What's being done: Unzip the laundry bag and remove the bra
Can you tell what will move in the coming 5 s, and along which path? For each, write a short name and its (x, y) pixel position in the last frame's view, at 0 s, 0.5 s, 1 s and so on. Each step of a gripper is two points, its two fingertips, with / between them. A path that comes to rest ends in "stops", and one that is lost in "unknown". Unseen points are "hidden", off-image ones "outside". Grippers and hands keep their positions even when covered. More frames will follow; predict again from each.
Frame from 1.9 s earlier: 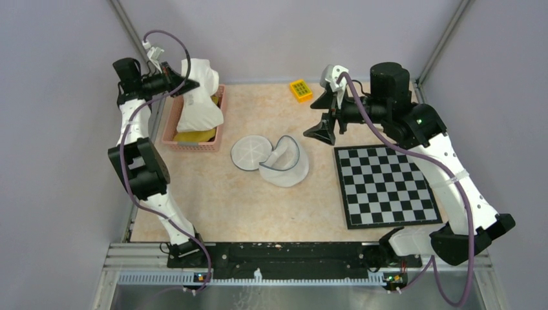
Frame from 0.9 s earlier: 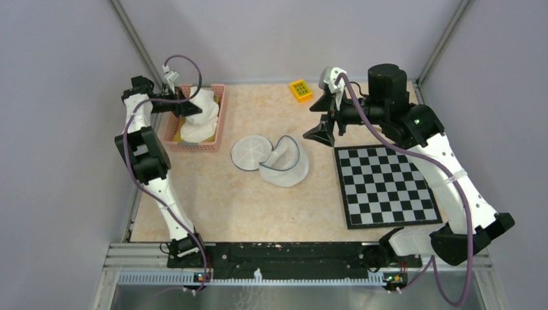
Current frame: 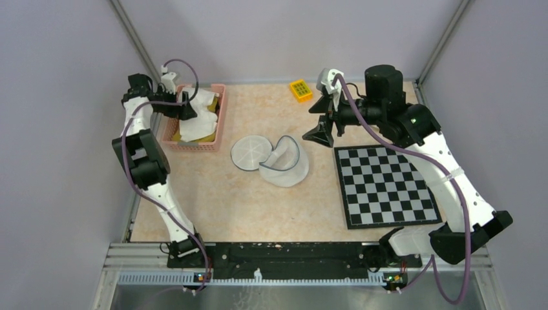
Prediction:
white mesh laundry bag with grey zipper: (272, 160) (272, 160) (272, 160) (272, 160) (272, 160) (273, 160) (274, 160) (279, 158) (279, 158) (280, 154) (285, 156)
robot's left gripper: (181, 110)/(196, 115) (177, 95)/(193, 99) (191, 107)/(204, 108) (182, 89)/(200, 95) (224, 134)/(239, 143) (236, 148)/(253, 155) (231, 151)/(250, 156) (232, 153)/(243, 156) (240, 152)/(241, 152) (245, 132)/(245, 132) (269, 133)/(269, 133)
robot's right gripper: (303, 135)/(309, 112) (302, 138)/(308, 115) (304, 143)/(310, 122) (299, 149)/(306, 135) (293, 157)/(301, 151) (293, 162)/(304, 158) (296, 164)/(302, 163) (306, 159)/(312, 159) (305, 160)/(311, 160) (299, 161)/(304, 161) (297, 154)/(305, 155)

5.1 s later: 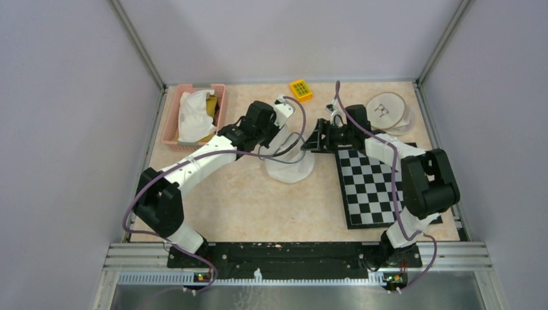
white mesh laundry bag with grey zipper: (287, 157) (288, 158) (290, 162) (291, 162) (291, 163) (290, 164) (289, 161) (289, 159) (282, 159) (243, 168) (204, 178)
robot's left gripper: (269, 133)/(269, 133) (276, 135)/(276, 135) (296, 148)/(296, 148) (303, 176)/(303, 176) (305, 185)/(305, 186) (306, 153)/(312, 169) (290, 157)/(301, 173) (283, 152)/(297, 166) (279, 153)/(290, 168) (238, 163)/(249, 178) (187, 176)/(200, 191)
robot's right gripper: (301, 148)/(310, 151) (308, 163)/(317, 166) (308, 169)/(310, 171) (307, 168)/(307, 168) (306, 167)/(306, 167) (307, 168)/(307, 168) (307, 165)/(307, 165) (307, 156)/(310, 157) (313, 137)/(325, 139) (328, 128)/(340, 129) (328, 130)/(340, 131)

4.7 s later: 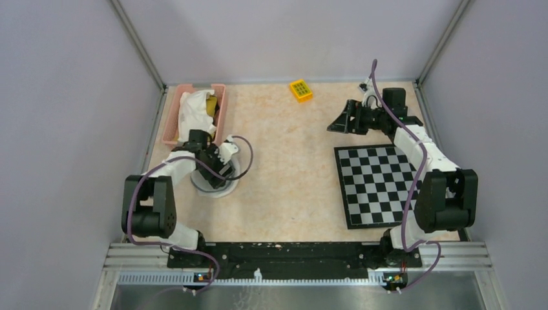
white mesh laundry bag with grey zipper: (215, 176) (194, 180) (183, 180) stops
round white laundry bag with bra logo: (388, 113) (388, 113) (388, 113) (388, 113) (384, 113) (360, 113) (331, 117) (304, 142) (295, 166) stops
robot's left gripper: (212, 170)/(223, 185) (180, 177)/(192, 193) (174, 160)/(187, 176) (201, 132)/(215, 149) (223, 126)/(238, 142) (225, 131)/(240, 145) (224, 134)/(240, 147) (221, 128)/(238, 145) (253, 154)/(257, 178) (276, 181)/(271, 194) (283, 175)/(279, 183)
robot's right gripper: (328, 128)/(340, 129) (328, 130)/(340, 131) (332, 127)/(344, 128) (367, 95)/(381, 98) (393, 103)/(409, 107) (385, 115)/(386, 115) (337, 120)/(337, 120) (307, 143)/(307, 143) (304, 166)/(304, 166) (308, 167)/(308, 167) (308, 163)/(309, 163)

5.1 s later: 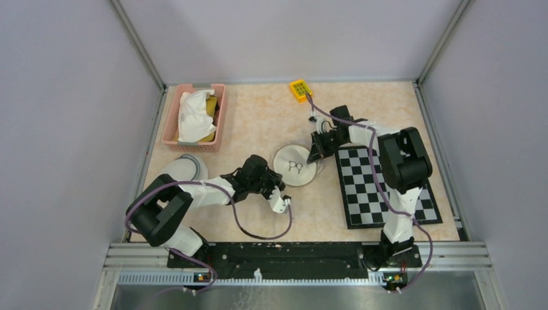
round white laundry bag with bra logo: (297, 164) (298, 158) (294, 165) (292, 170) (292, 173) (292, 173) (292, 173) (293, 173) (295, 173) (296, 177) (294, 183)
robot's left gripper: (282, 177)/(280, 181) (285, 176)/(285, 176) (286, 183)/(286, 183) (282, 189)/(282, 189) (277, 188)/(273, 201) (282, 189)/(276, 199) (282, 186)/(275, 195) (281, 186)/(281, 186) (285, 187)/(285, 187) (284, 192)/(284, 192) (283, 193)/(283, 193)
robot's right gripper: (308, 162)/(309, 162) (309, 149)/(316, 146) (333, 144)/(343, 130) (327, 186)/(332, 167) (316, 193)/(318, 176) (316, 193)/(317, 178) (317, 192)/(318, 177) (315, 201)/(315, 182) (309, 203)/(308, 185) (305, 199)/(305, 184) (300, 189)/(300, 186)

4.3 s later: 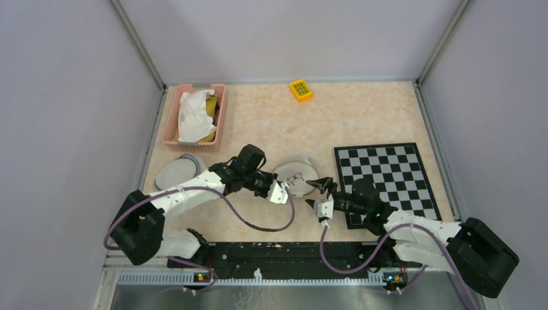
round white laundry bag with bra logo: (296, 176) (294, 181) (292, 186) (290, 192) (288, 196) (287, 199) stops
robot's left gripper: (284, 192)/(284, 192) (283, 192)/(283, 192) (275, 170)/(278, 184) (275, 173)/(278, 188) (283, 182)/(284, 184) (283, 184)/(283, 184) (282, 178)/(282, 181) (282, 177)/(283, 181) (282, 174)/(284, 179) (285, 175)/(286, 179) (289, 176)/(289, 181)
robot's right gripper: (305, 199)/(306, 182) (302, 195)/(302, 187) (296, 180)/(296, 180) (292, 184)/(292, 184) (291, 185)/(291, 183) (292, 185)/(292, 182) (291, 183)/(292, 183) stops

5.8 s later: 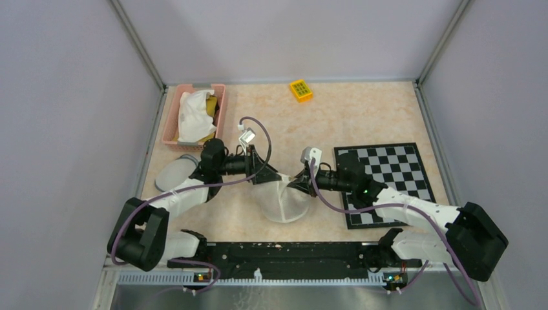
round white laundry bag with bra logo: (283, 199) (285, 199) (284, 198) (284, 198) (283, 198) (282, 198) (281, 196) (280, 191) (278, 185) (281, 185) (283, 186)
robot's left gripper: (279, 172)/(281, 177) (286, 173)/(288, 175) (290, 176)/(290, 180) (291, 175)/(292, 177) (278, 161)/(280, 165) (280, 164)/(279, 182) (284, 175)/(283, 180) (277, 174)/(277, 174) (280, 170)/(280, 170) stops
robot's right gripper: (287, 183)/(287, 182) (287, 181)/(287, 181) (286, 182)/(286, 182) (287, 180)/(287, 180) (287, 179)/(287, 179) (286, 182)/(286, 182) (286, 183)/(286, 183) (289, 173)/(293, 165) (293, 169)/(296, 165) (290, 167)/(292, 166) (290, 166)/(291, 166)

